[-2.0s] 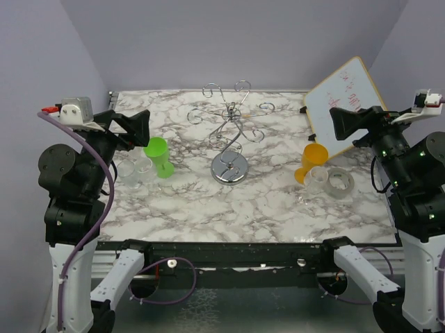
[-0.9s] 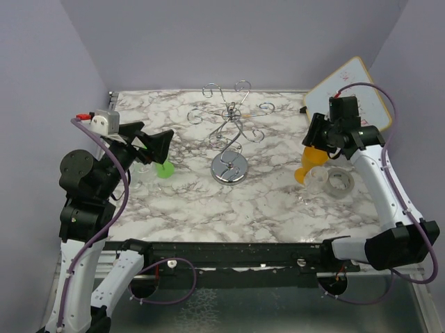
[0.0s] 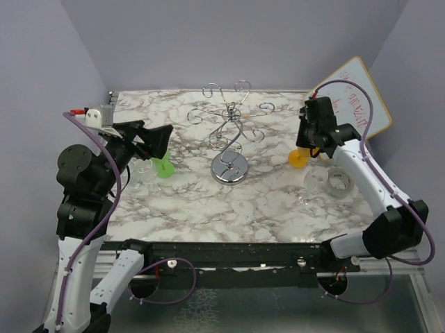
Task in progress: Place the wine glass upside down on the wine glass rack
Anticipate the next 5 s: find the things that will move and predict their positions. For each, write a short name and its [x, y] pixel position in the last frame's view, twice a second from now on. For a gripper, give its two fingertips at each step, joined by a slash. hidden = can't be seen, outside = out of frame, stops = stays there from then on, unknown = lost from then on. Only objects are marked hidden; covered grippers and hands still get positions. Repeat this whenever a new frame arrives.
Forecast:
orange wine glass: [311, 151] [334, 110] [316, 99] [310, 97] [304, 102] [300, 104] [297, 105] [294, 104] [293, 109] [296, 124] [297, 130]
robot's left gripper: [146, 120]/[172, 124] [164, 115]/[183, 113] [190, 91]/[199, 86] [252, 103]/[260, 96] [269, 92]/[277, 84] [272, 88]/[277, 82] [279, 83]/[279, 83] [283, 81]/[283, 81] [298, 90]/[298, 90] [307, 120]/[307, 120] [303, 129]/[303, 129]
robot's right gripper: [301, 141]/[301, 141] [332, 111]/[332, 111] [320, 102]/[320, 102] [328, 103]/[328, 103] [319, 107]/[319, 107] [314, 110]/[314, 110] [311, 113]/[311, 113] [310, 125]/[313, 123] [328, 129]/[338, 128] [308, 122]/[311, 121] [303, 124]/[303, 124]

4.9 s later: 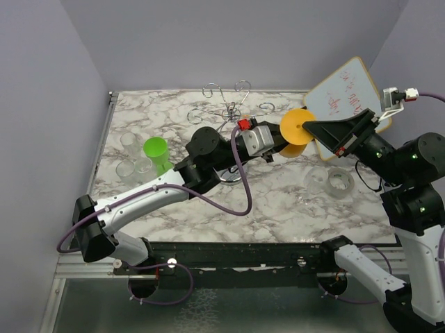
orange wine glass: [296, 133] [301, 124] [301, 106] [280, 82] [250, 72] [230, 83] [229, 96] [244, 97] [253, 95] [257, 90] [255, 100]
robot's left gripper: [306, 129]/[306, 129] [280, 113]/[296, 141] [212, 114]/[239, 131] [160, 126]/[189, 136] [162, 130]/[193, 139] [162, 131]/[193, 139] [167, 133]/[198, 141] [169, 133]/[199, 141] [170, 132]/[200, 142] [172, 133]/[202, 143] [174, 135]/[203, 145]
robot's right gripper: [304, 122]/[304, 122] [305, 120]/[305, 120] [314, 101]/[314, 101] [278, 74]/[278, 74] [248, 62]/[248, 62] [227, 74]/[227, 74] [224, 85]/[224, 85] [239, 84]/[239, 84] [247, 81]/[248, 81] [250, 76]/[250, 76] [241, 76]/[246, 79]

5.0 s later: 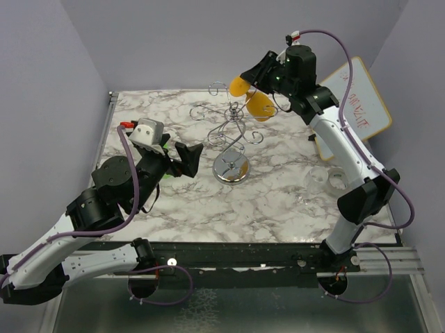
clear wine glass: [314, 184] [314, 184] [314, 184] [314, 184] [314, 184] [313, 180] [313, 173] [313, 166] [345, 135] [352, 118] [341, 112]
robot's left gripper: [174, 135]/[203, 145] [171, 137]/[200, 146] [169, 140]/[197, 149] [171, 144]/[197, 155] [185, 146]/[211, 156] [195, 140]/[221, 149] [207, 143]/[233, 153] [230, 146]/[253, 152] [266, 135]/[284, 130] [307, 116]/[322, 106] [322, 95]/[330, 87]
robot's right gripper: [241, 76]/[246, 79] [244, 79]/[254, 85] [264, 83]/[279, 90] [306, 147]/[321, 152] [304, 178]/[320, 181] [301, 171]/[316, 173] [303, 172]/[304, 172] [311, 161]/[311, 161] [354, 136]/[354, 136] [367, 130]/[368, 130] [358, 127]/[358, 127]

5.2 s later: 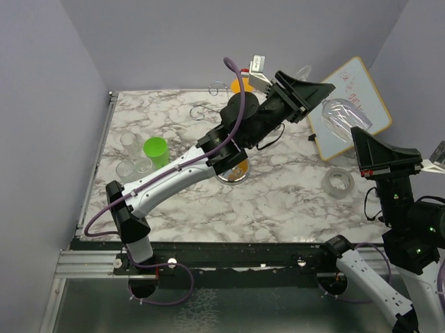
clear wine glass: [336, 110] [334, 108] [316, 113] [288, 120] [268, 150] [267, 158] [265, 166] [266, 169] [263, 169] [244, 176] [219, 170]
robot's left gripper: [327, 91]/[332, 85] [329, 84]/[329, 84] [317, 92]/[317, 92] [301, 116]/[301, 116] [281, 150]/[281, 150] [278, 163]/[278, 163] [272, 170]/[272, 172] [265, 166]/[268, 174] [272, 167]/[272, 168] [252, 173]/[252, 173] [224, 157]/[224, 157]
robot's right gripper: [354, 125]/[354, 125] [350, 127]/[350, 126] [358, 143]/[361, 144] [348, 133]/[357, 128] [291, 139]/[290, 138] [280, 143]/[280, 146] [273, 154]/[273, 155] [279, 153]/[279, 153] [277, 152]/[277, 153] [278, 147]/[275, 158] [282, 144]/[283, 155]

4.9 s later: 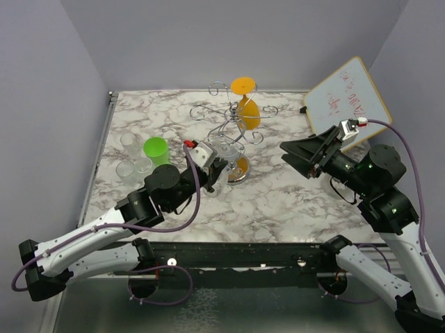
orange wine glass: [248, 104] [248, 106] [247, 108] [248, 108] [249, 109] [252, 112] [253, 114] stops
clear wine glass: [219, 172] [218, 162] [225, 165] [221, 158] [218, 153] [212, 148] [207, 145] [205, 145] stops
robot's left gripper: [227, 161]/[227, 161] [226, 149]/[226, 149] [233, 151]/[233, 151] [223, 145]/[223, 145] [220, 142]/[220, 142] [216, 138]/[216, 138] [208, 131]/[208, 131] [206, 136]/[206, 136] stops
robot's right gripper: [282, 144]/[282, 155] [281, 145]/[284, 156] [281, 145]/[284, 155] [281, 145]/[283, 155] [281, 145]/[283, 155] [281, 144]/[282, 154] [281, 144]/[282, 154] [275, 145]/[277, 154] [265, 144]/[270, 152] [258, 129]/[262, 135] [260, 128]/[261, 128]

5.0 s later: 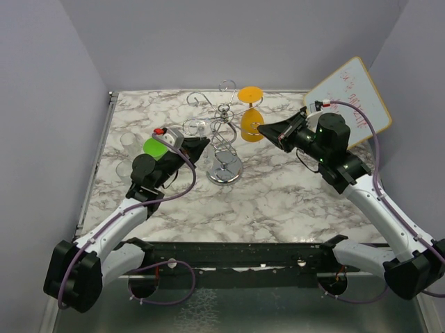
clear wine glass: [202, 145] [201, 142] [194, 135] [195, 141] stops
robot's left gripper: [208, 137]/[208, 137] [206, 132]/[206, 132] [197, 125]/[197, 125] [198, 134]/[198, 134] [199, 137]/[203, 140] [180, 135]/[199, 146] [159, 148]/[181, 147] [142, 164]/[162, 157] [146, 165]/[156, 162] [152, 170]/[154, 170] [157, 167]/[159, 167]
robot's right gripper: [260, 128]/[261, 128] [259, 126]/[259, 127] [260, 126]/[260, 126] [259, 124]/[260, 127] [257, 122]/[262, 132] [265, 123]/[270, 135] [280, 131]/[284, 140] [287, 147]/[292, 155] [288, 156]/[292, 163] [285, 158]/[289, 165] [286, 159]/[290, 165]

